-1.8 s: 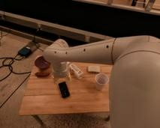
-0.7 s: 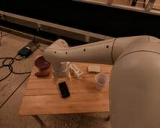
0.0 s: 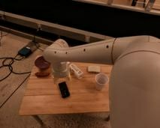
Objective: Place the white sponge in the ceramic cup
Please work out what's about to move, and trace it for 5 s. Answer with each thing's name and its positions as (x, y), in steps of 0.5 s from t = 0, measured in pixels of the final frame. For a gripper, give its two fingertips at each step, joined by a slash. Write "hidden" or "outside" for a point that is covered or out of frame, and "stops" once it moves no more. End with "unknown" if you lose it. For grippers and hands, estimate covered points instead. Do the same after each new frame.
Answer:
robot's right gripper: (56, 84)/(71, 82) (56, 84)/(71, 82) (60, 82)/(76, 80) (71, 75)/(84, 71) (80, 69)/(90, 63) (85, 69)/(92, 61) (87, 70)/(92, 62) (89, 70)/(95, 63) (90, 71)/(95, 63) (90, 71)/(96, 64) (90, 72)/(95, 65)

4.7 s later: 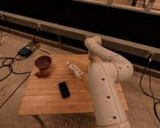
white sponge: (94, 69) hidden hidden hidden hidden hidden (93, 64) (94, 64) (95, 67) (97, 70) (98, 73)
robot's right gripper: (90, 71)/(95, 64) (90, 73)/(95, 65) (90, 73)/(94, 66) (91, 72)/(93, 67) (92, 68)/(93, 68) (92, 64)/(93, 64) (92, 63)/(93, 62) (93, 63)/(93, 63) (94, 66)/(95, 65) (97, 68)/(97, 68) (98, 72)/(98, 72)

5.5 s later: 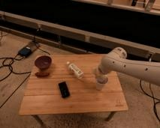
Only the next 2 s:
white sponge: (100, 74) (100, 76) (100, 77) stops
robot's right gripper: (99, 74)/(100, 73) (97, 76)/(103, 72) (94, 78)/(107, 71) (94, 79)/(108, 71) (94, 78)/(108, 71)

